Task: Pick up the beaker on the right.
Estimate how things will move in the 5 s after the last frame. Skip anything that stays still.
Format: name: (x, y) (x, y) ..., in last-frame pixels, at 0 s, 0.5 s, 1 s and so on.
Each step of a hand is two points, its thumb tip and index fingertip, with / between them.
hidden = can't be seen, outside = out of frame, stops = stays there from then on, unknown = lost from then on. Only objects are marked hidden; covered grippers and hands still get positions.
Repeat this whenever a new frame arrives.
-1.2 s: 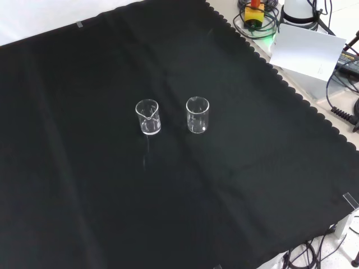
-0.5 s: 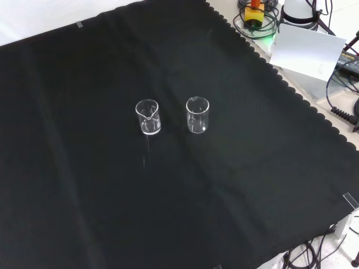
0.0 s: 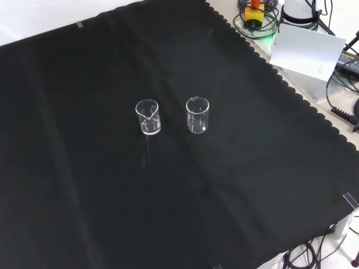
white five-fingered robot hand: outside outside (172, 24)/(132, 14) (171, 57)/(131, 52) (163, 65)/(122, 59) (164, 85)/(123, 85) (166, 96)/(127, 98) (166, 100)/(127, 103) (165, 103)/(126, 108) (164, 106)/(126, 111) (164, 107)/(126, 112)

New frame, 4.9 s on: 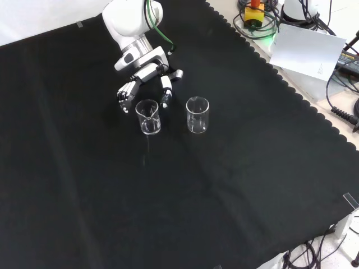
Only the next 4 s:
clear glass beaker: (148, 117) (148, 117) (148, 117) (148, 117) (148, 117) (148, 118) (148, 119) (146, 111) (143, 104)
white five-fingered robot hand: (164, 106)/(126, 112) (163, 109)/(126, 114) (163, 113)/(128, 119) (163, 113)/(129, 120) (164, 115)/(130, 124) (164, 117)/(131, 125) (163, 121)/(133, 127) (162, 116)/(132, 119) (160, 109)/(130, 110)

